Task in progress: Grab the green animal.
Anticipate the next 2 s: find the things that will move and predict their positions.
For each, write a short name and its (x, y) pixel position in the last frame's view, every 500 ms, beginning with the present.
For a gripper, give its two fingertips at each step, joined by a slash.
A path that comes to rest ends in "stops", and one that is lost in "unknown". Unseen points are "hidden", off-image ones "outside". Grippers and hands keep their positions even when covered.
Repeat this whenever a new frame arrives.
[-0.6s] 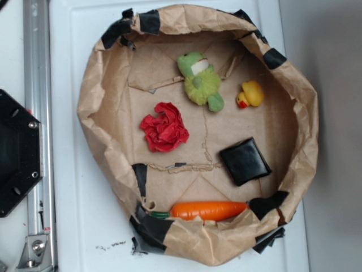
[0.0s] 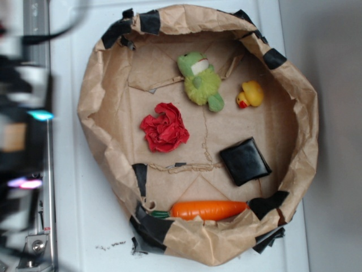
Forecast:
black robot gripper: (38, 79)/(17, 207) (166, 72)/(135, 158) (208, 63)/(181, 113) (219, 66)/(191, 105) (215, 73)/(198, 93)

